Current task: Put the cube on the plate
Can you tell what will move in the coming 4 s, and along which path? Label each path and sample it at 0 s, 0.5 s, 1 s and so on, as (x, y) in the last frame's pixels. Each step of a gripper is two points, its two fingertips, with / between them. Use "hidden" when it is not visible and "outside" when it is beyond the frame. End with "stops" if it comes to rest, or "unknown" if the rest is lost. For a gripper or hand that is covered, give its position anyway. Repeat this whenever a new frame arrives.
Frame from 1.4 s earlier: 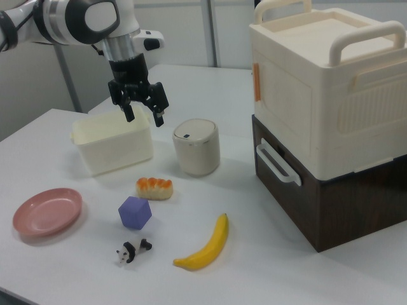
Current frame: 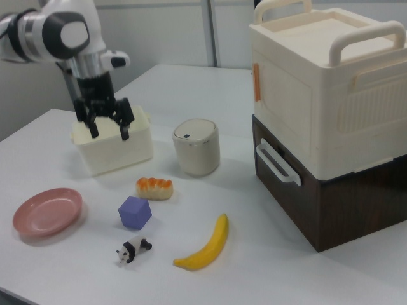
purple cube: (135, 213) (135, 213) (135, 213) (122, 207) (95, 194) (71, 192) (53, 204) (45, 210) (45, 210)
gripper: (125, 139)/(98, 138) (131, 188)/(104, 185) (142, 207)/(116, 202) (142, 213)/(127, 210) (121, 191)/(106, 190) (63, 189)/(47, 190) (41, 194)/(23, 196) (55, 186)/(28, 187) (114, 149)/(91, 145)

